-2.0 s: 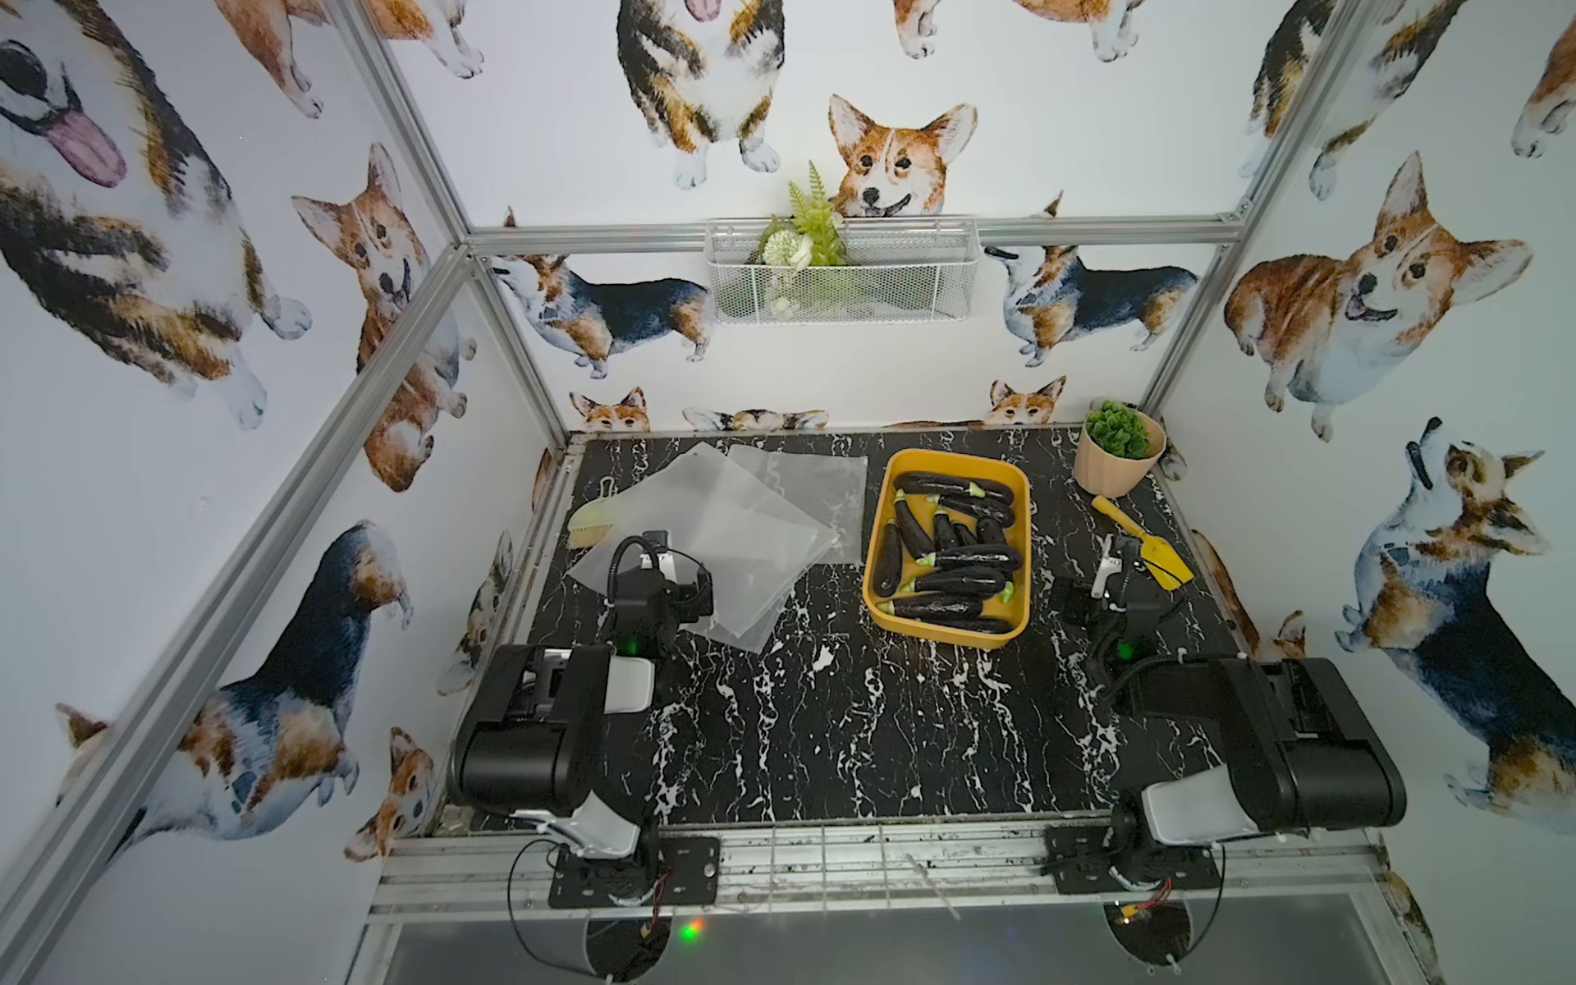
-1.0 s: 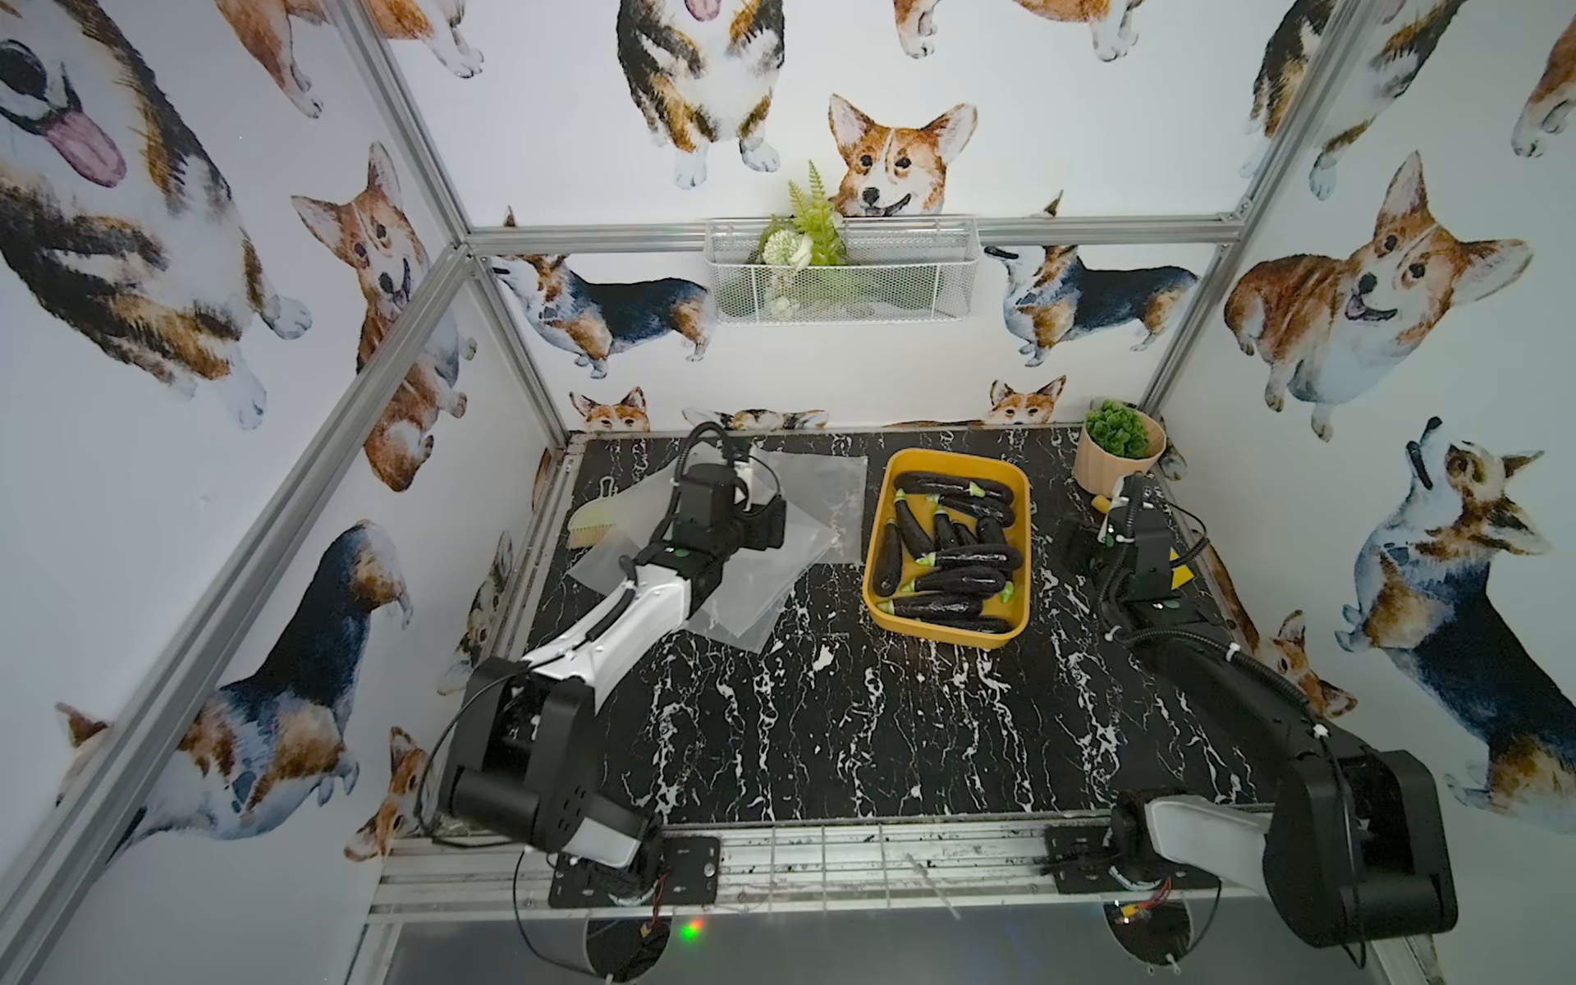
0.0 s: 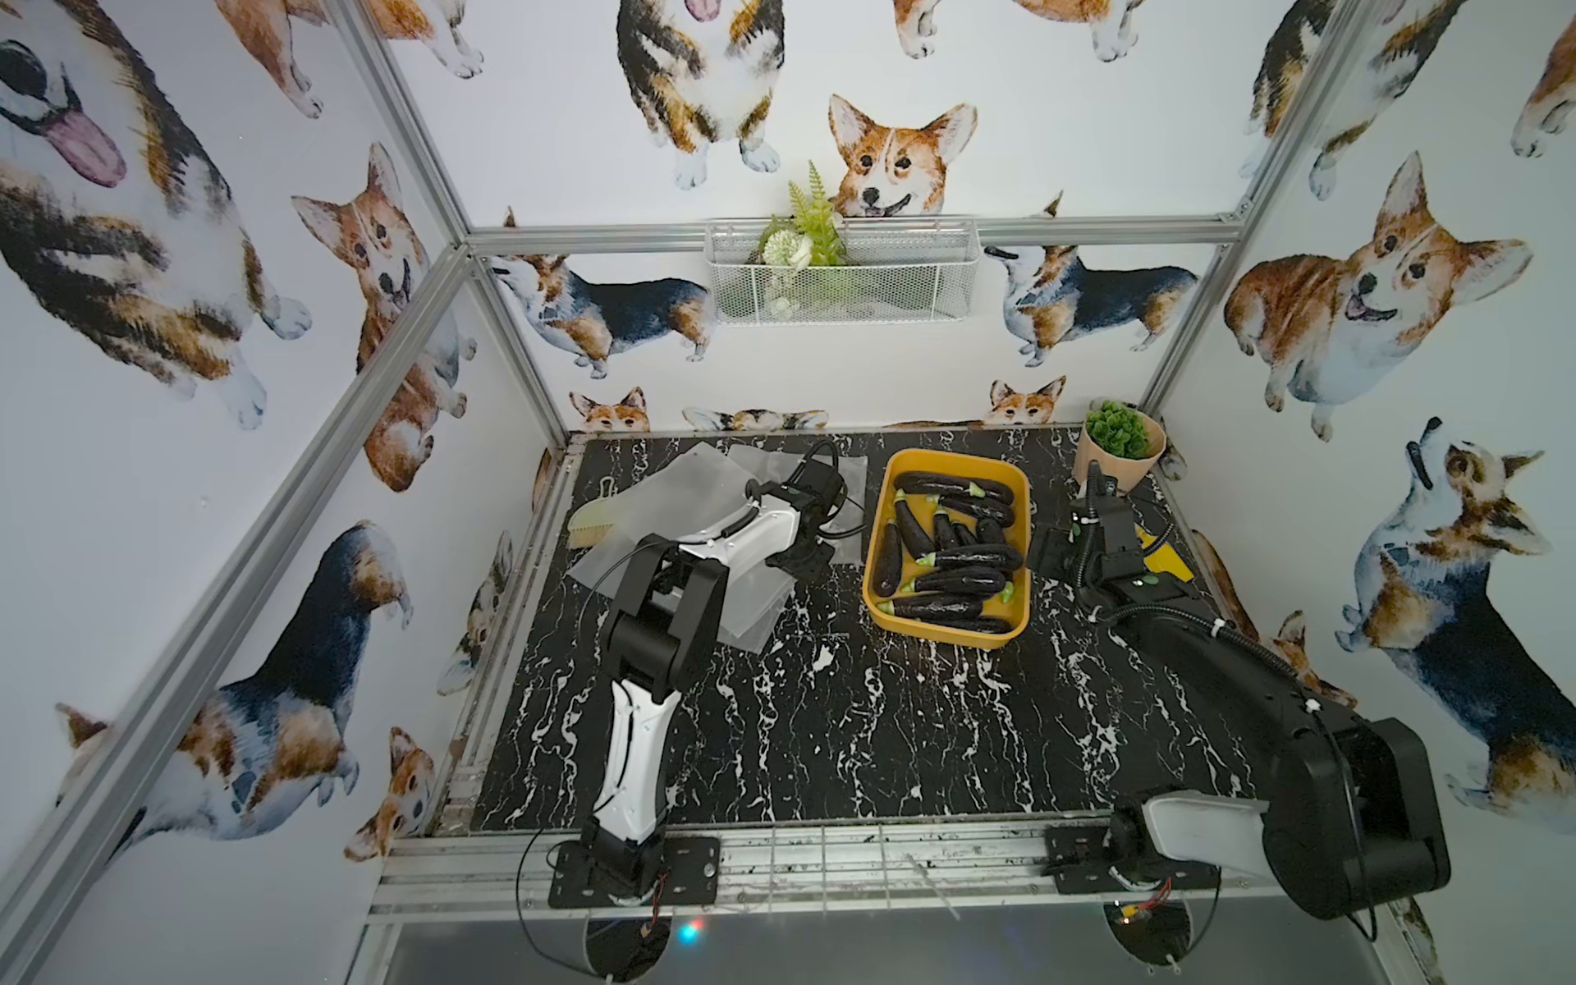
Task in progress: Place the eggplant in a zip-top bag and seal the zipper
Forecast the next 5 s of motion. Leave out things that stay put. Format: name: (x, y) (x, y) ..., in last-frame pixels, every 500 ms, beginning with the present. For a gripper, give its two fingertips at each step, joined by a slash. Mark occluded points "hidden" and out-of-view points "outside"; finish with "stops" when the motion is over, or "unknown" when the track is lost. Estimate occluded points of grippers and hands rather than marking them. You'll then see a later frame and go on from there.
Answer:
clear zip-top bag: (724, 544) (724, 544) (724, 544) (742, 562) (759, 576) (766, 578) (763, 580) (750, 584) (723, 597) (725, 609) (737, 607)
robot's left gripper: (789, 560)/(809, 573) (792, 555)/(804, 563) (788, 559)/(789, 559) (796, 555)/(796, 555) (827, 587)/(827, 587) (833, 583)/(833, 583) (829, 587)/(832, 587) (800, 593)/(801, 593) (751, 596)/(751, 596) (786, 612)/(786, 612) (808, 609)/(808, 609)
robot's right gripper: (1037, 537)/(1090, 549) (1039, 534)/(1093, 546) (1024, 535)/(1078, 543) (899, 585)/(939, 578) (860, 593)/(893, 598) (838, 575)/(862, 582) (841, 587)/(842, 587) (836, 571)/(837, 571) (761, 562)/(764, 562) (828, 593)/(849, 598) (975, 564)/(1013, 571)

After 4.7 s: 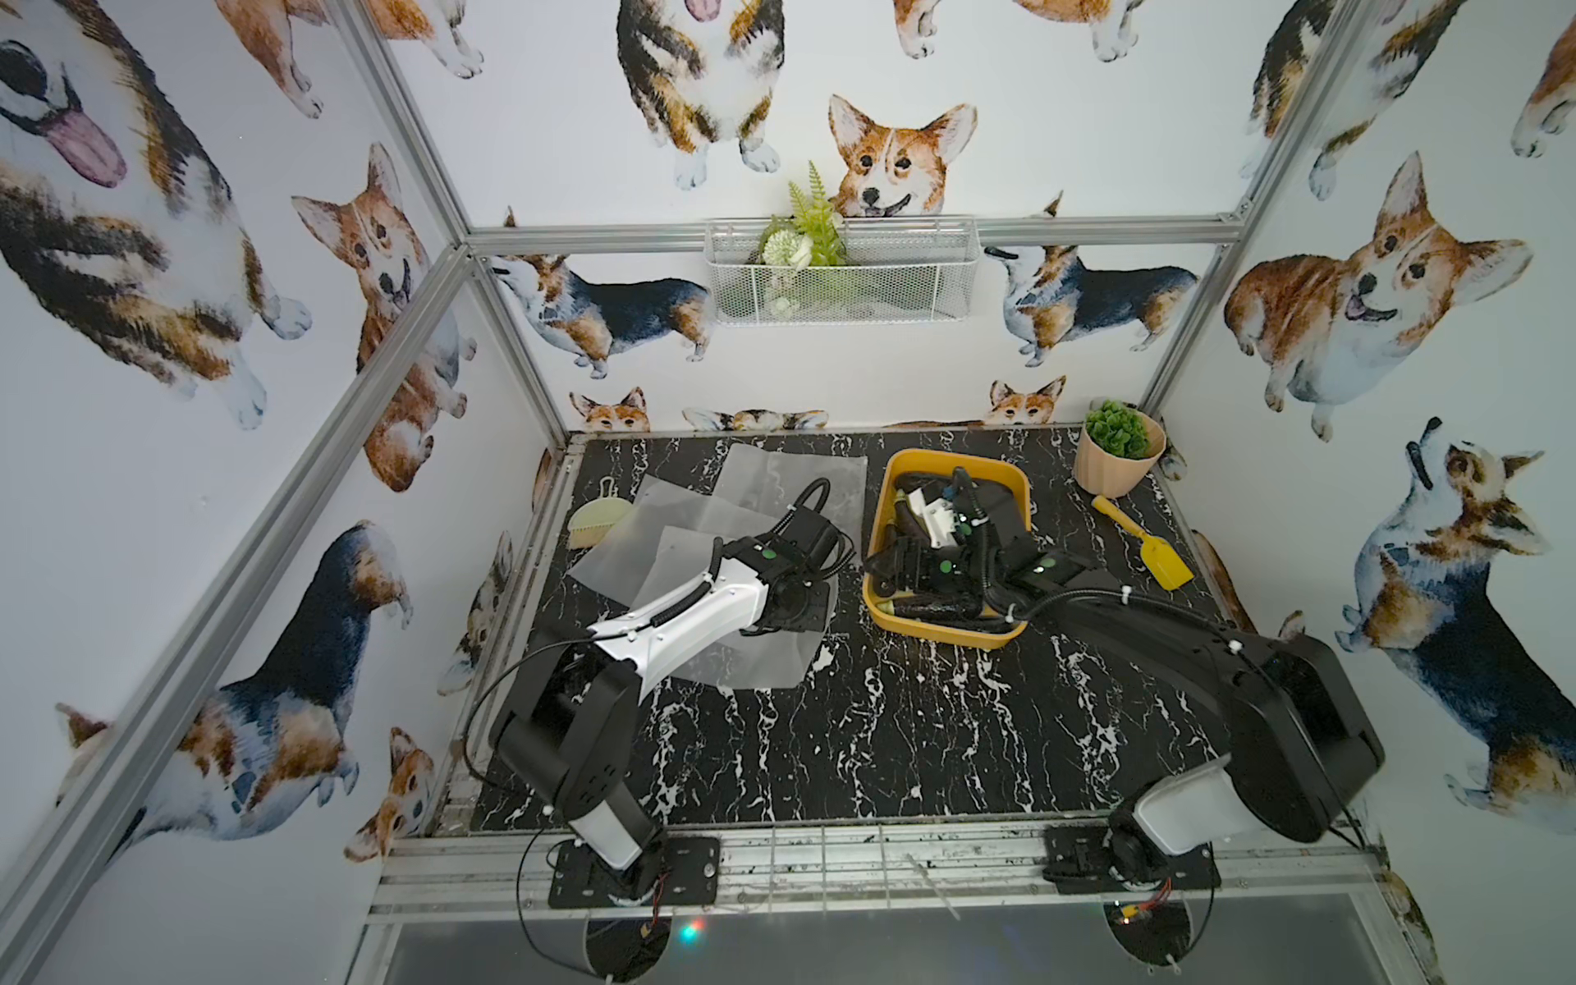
robot's right gripper: (865, 566)/(889, 573) (989, 583)/(1029, 584) (957, 587)/(995, 575) (935, 614)/(966, 591) (949, 613)/(971, 576) (929, 596)/(947, 558) (934, 593)/(947, 559) (946, 573)/(961, 539) (929, 616)/(938, 577) (928, 617)/(935, 579) (933, 592)/(937, 572)

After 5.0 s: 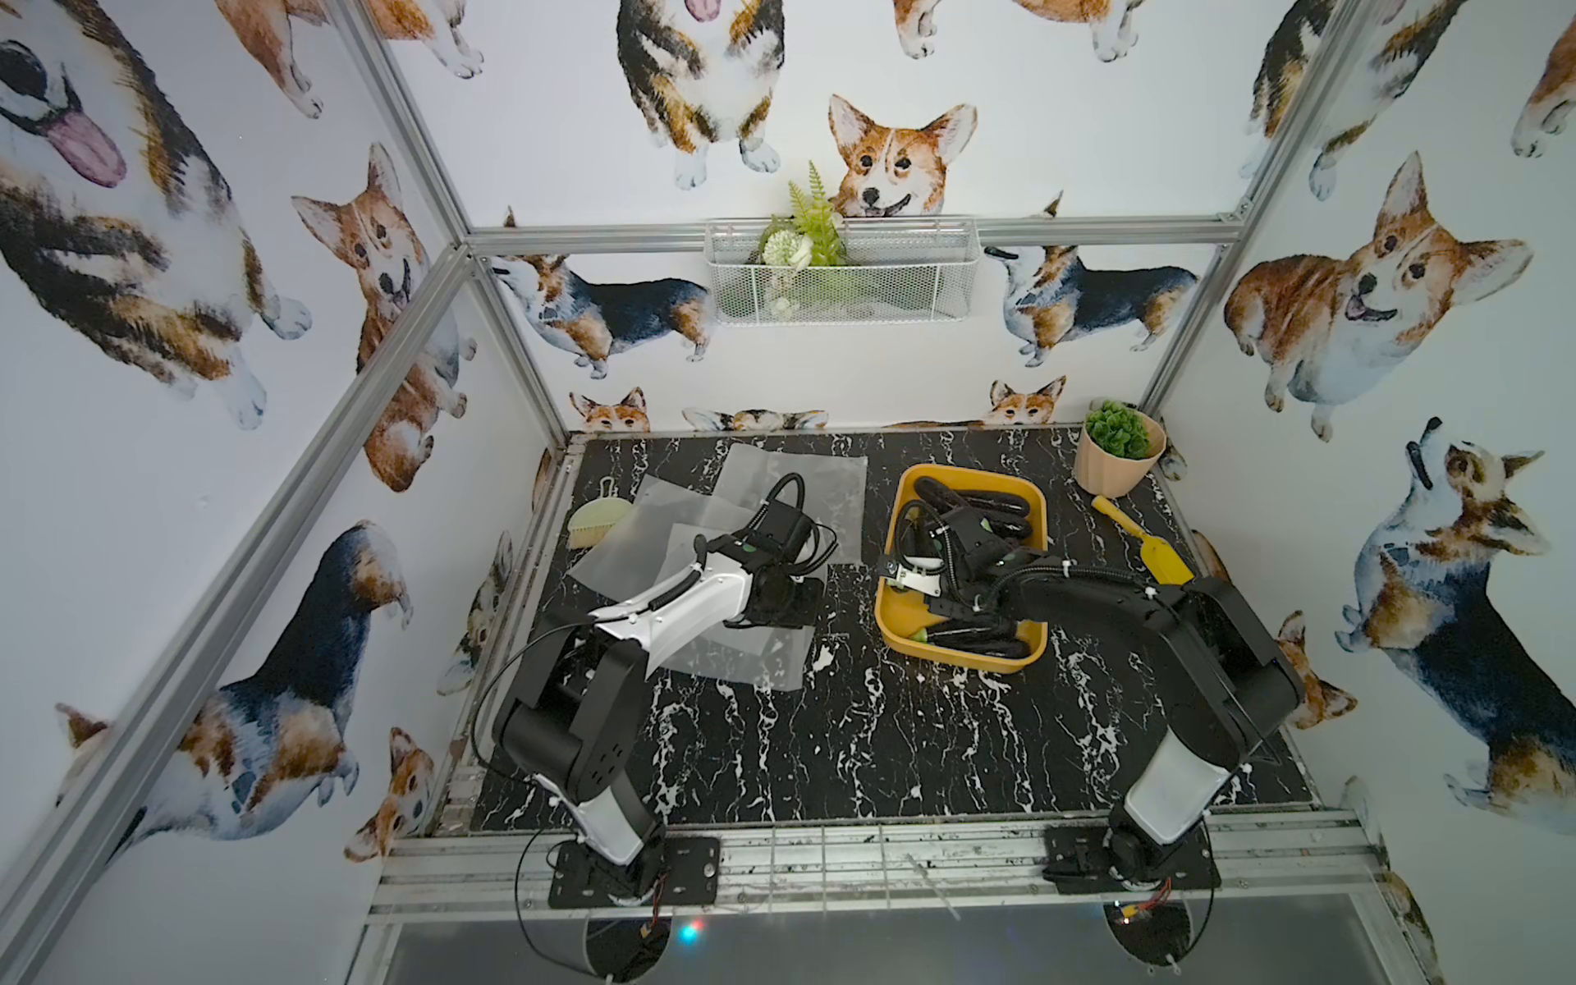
dark purple eggplant: (938, 591) (930, 556) (909, 523) (874, 534) (843, 554) (833, 575) (824, 578) (822, 567) (816, 584) (795, 601) (785, 602)
robot's right gripper: (933, 592)/(937, 572) (929, 564)/(938, 545) (896, 511)/(915, 510) (841, 534)/(857, 537) (837, 563)/(853, 566) (809, 565)/(830, 567) (820, 567)/(839, 569) (805, 568)/(821, 574) (794, 583)/(838, 598) (822, 573)/(848, 581) (826, 607)/(840, 610)

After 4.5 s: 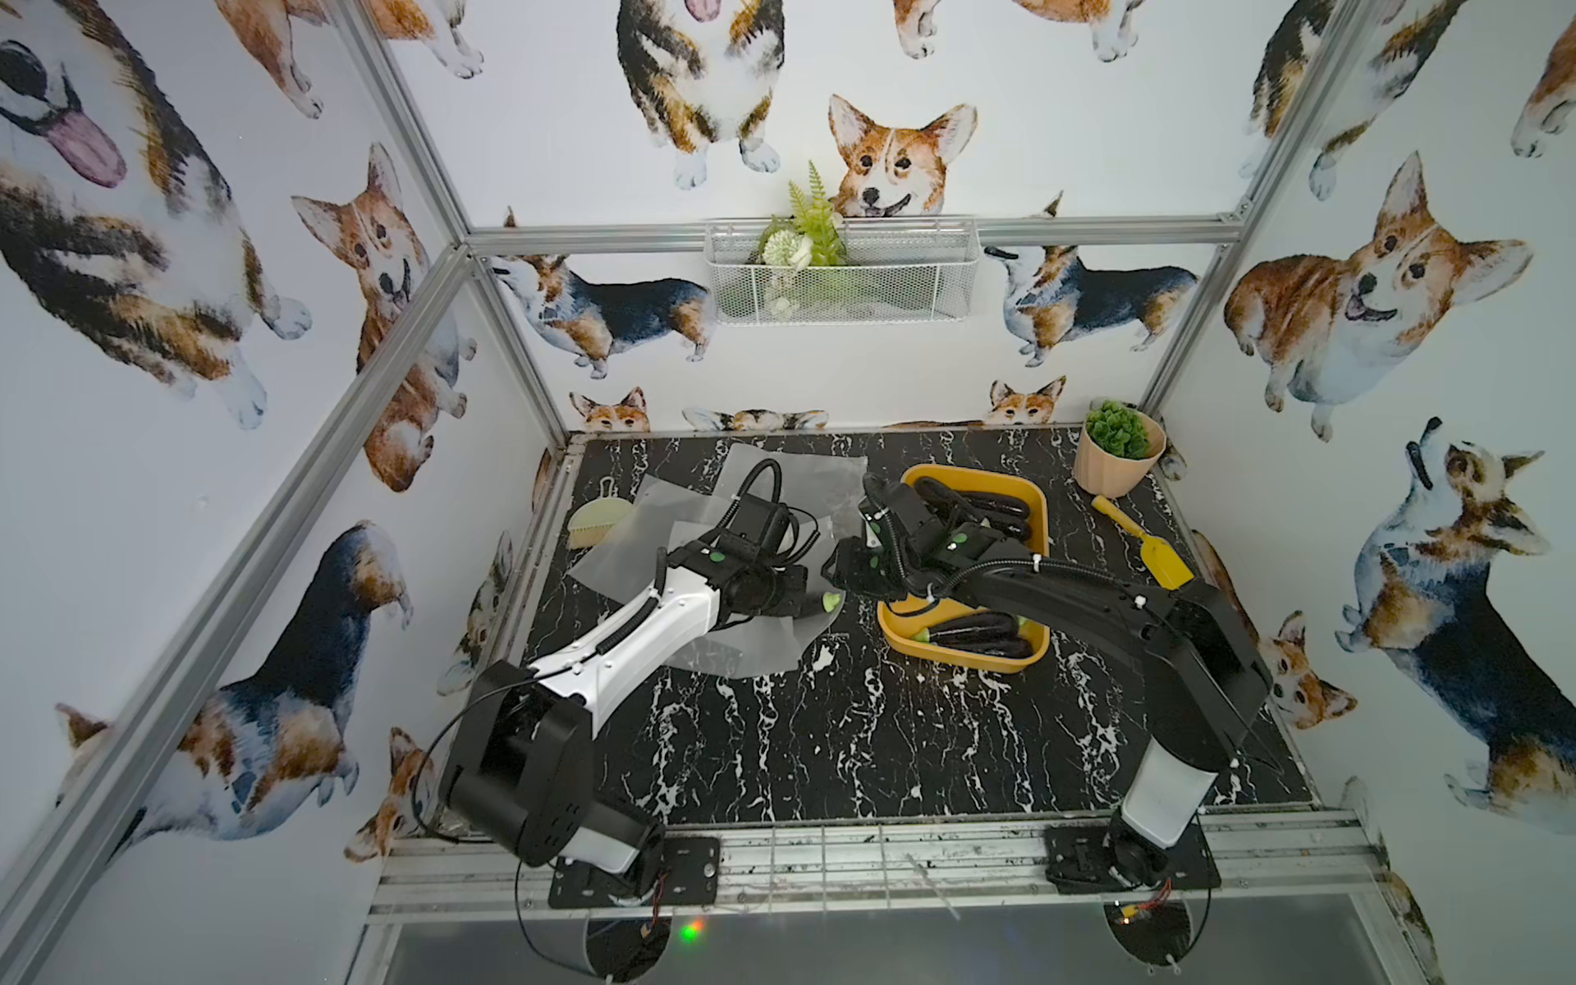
dark purple eggplant: (795, 601) (785, 602) (774, 603) (767, 604) (772, 605) (773, 606) (773, 608) (773, 610) (768, 618) hidden (768, 616)
dark purple eggplant: hidden hidden hidden hidden (958, 542) (950, 547) (910, 575) (870, 603) (831, 607) stops
robot's left gripper: (792, 595)/(792, 595) (795, 591)/(795, 591) (797, 594)/(797, 594) (795, 599)/(795, 599) (804, 602)/(804, 602) (806, 603)/(806, 603) (807, 605)/(807, 605) (810, 601)/(810, 601) (819, 613)/(819, 613) (817, 617)/(817, 617) (816, 603)/(816, 603)
robot's right gripper: (822, 573)/(848, 580) (826, 607)/(840, 610) (808, 570)/(816, 572) (850, 562)/(872, 568) (997, 566)/(1040, 569) (995, 570)/(1034, 565) (993, 552)/(1018, 549) (876, 638)/(896, 637) (841, 638)/(861, 642) (833, 595)/(861, 606) (860, 639)/(885, 645)

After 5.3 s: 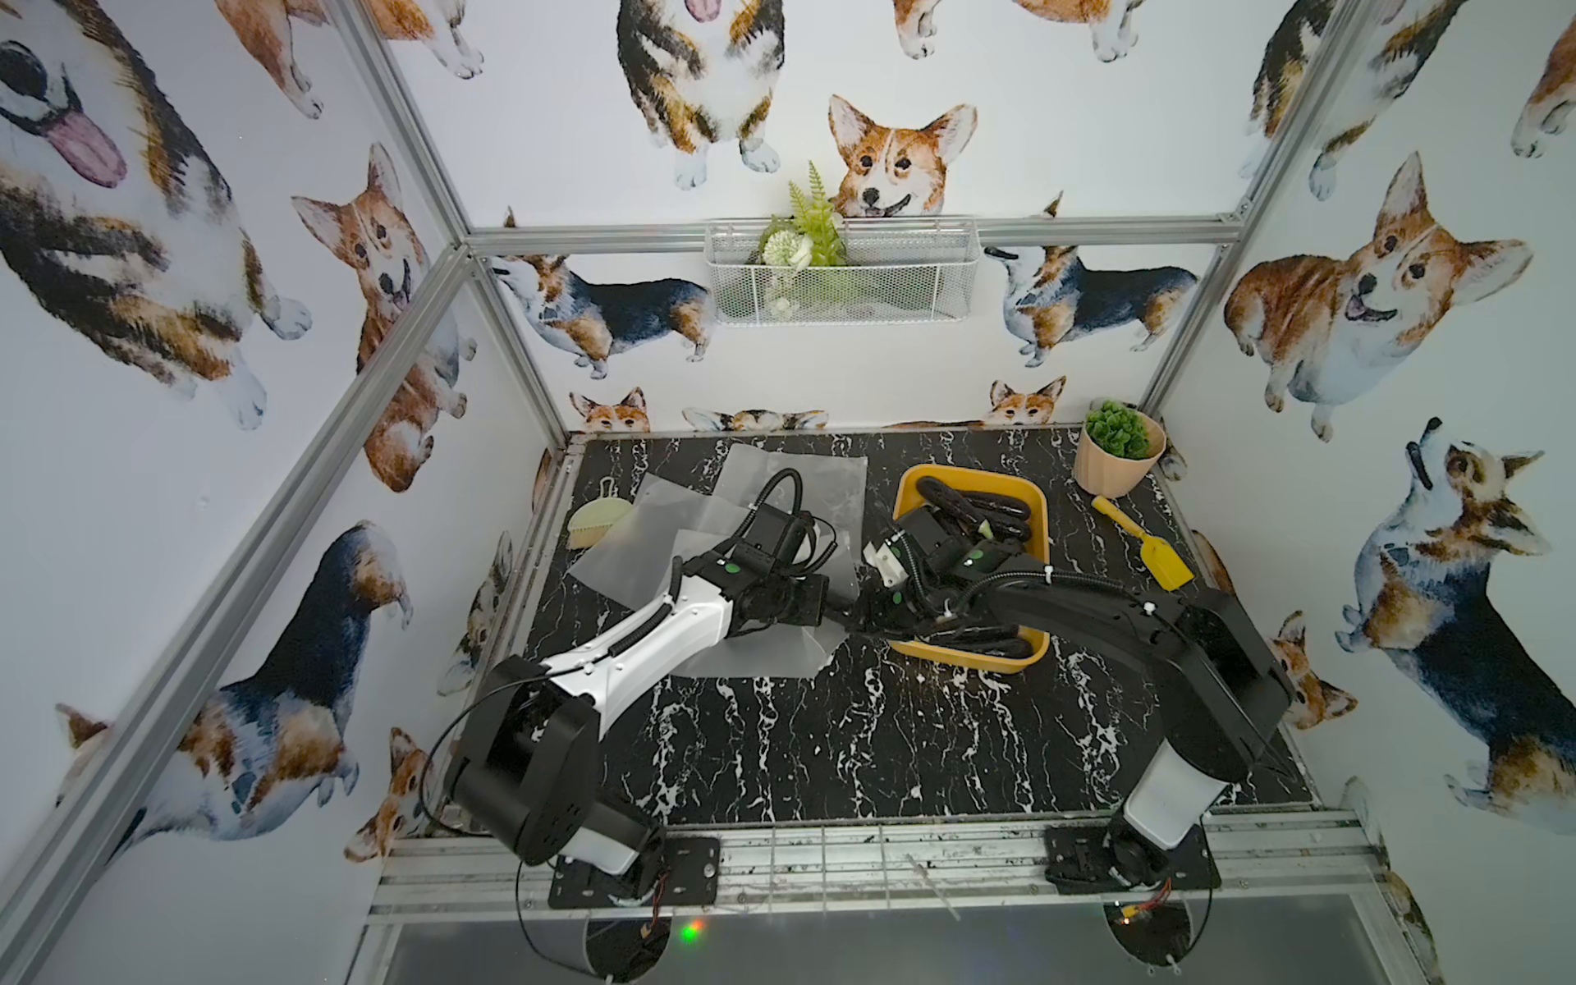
dark purple eggplant: hidden hidden (906, 552) (905, 552) (884, 550) (865, 556) (849, 574) (832, 591) (822, 601) (815, 601) (795, 599)
robot's right gripper: (846, 629)/(860, 632) (833, 574)/(848, 578) (909, 557)/(933, 568) (893, 569)/(919, 584) (899, 545)/(915, 555) (861, 649)/(876, 649) (851, 643)/(868, 647) (829, 602)/(845, 611) (831, 572)/(855, 586) (846, 613)/(860, 618) (810, 569)/(828, 575)

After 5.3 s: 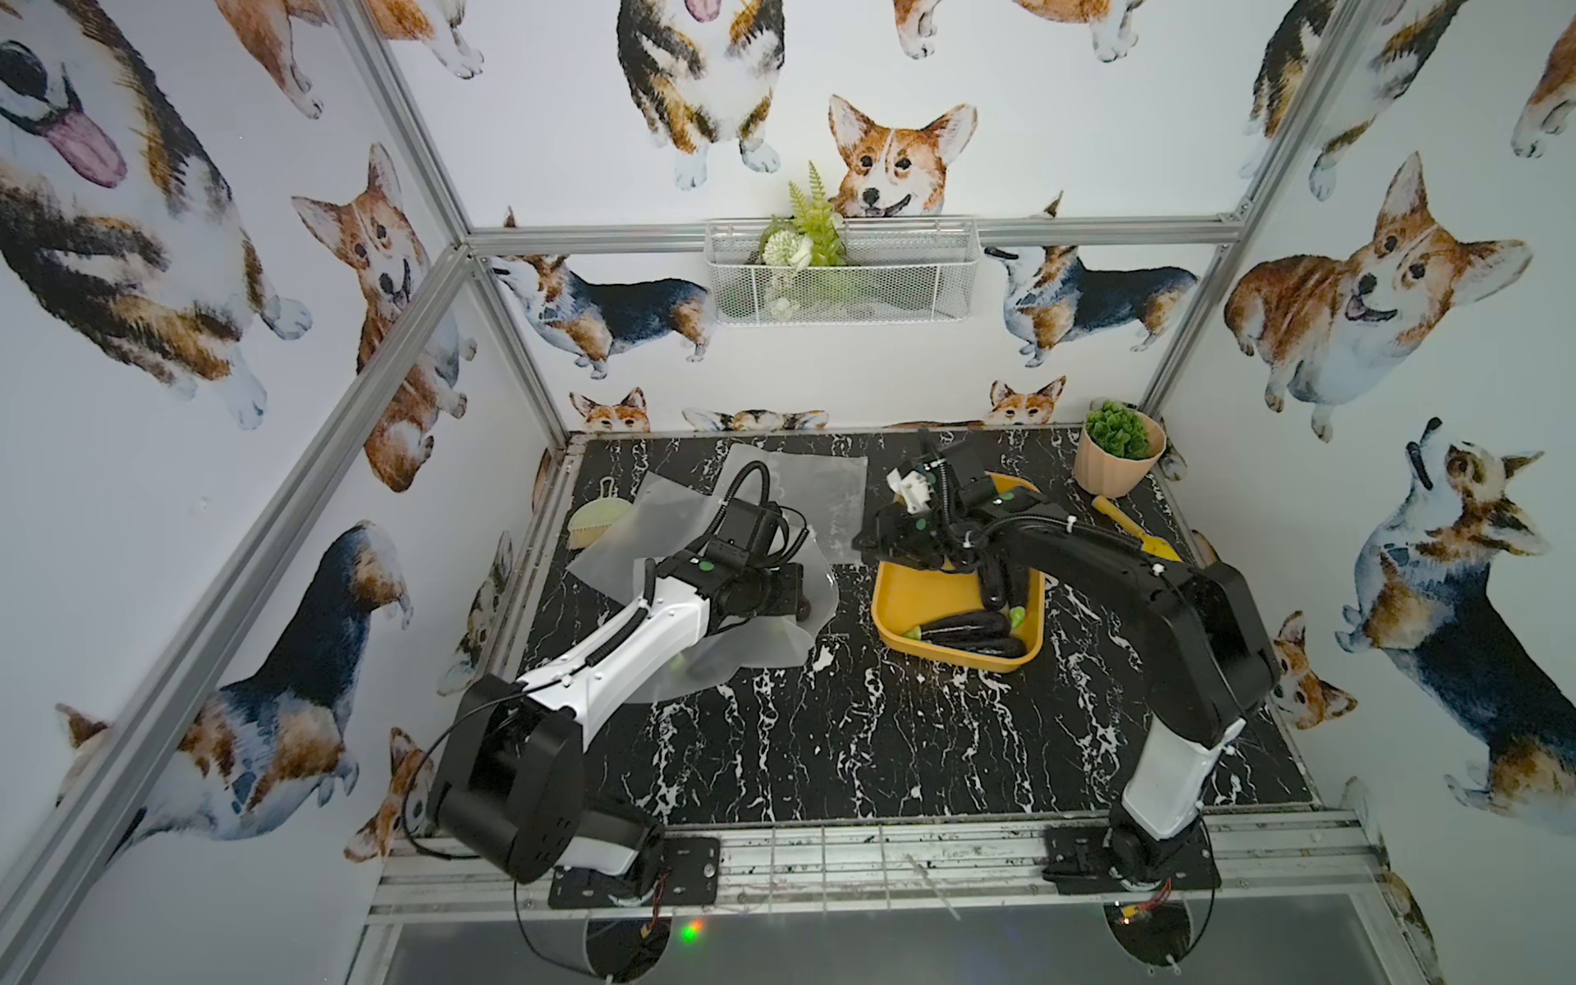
dark purple eggplant: hidden hidden hidden (880, 563) (828, 609) (809, 589) (800, 591) (795, 598) (793, 595) (790, 589) (785, 581)
robot's left gripper: (793, 592)/(793, 592) (793, 591)/(793, 591) (795, 590)/(795, 590) (797, 590)/(797, 590) (790, 592)/(790, 592) (800, 601)/(800, 601) (796, 597)/(796, 597) (803, 587)/(803, 587) (802, 587)/(802, 587) (804, 581)/(804, 581) (807, 571)/(831, 573)
robot's right gripper: (854, 545)/(875, 554) (918, 549)/(951, 555) (916, 547)/(937, 550) (881, 595)/(897, 596) (830, 632)/(842, 636) (821, 591)/(833, 599) (832, 562)/(853, 577) (829, 599)/(843, 604) (835, 549)/(859, 554) (829, 561)/(832, 561) (817, 533)/(817, 533)

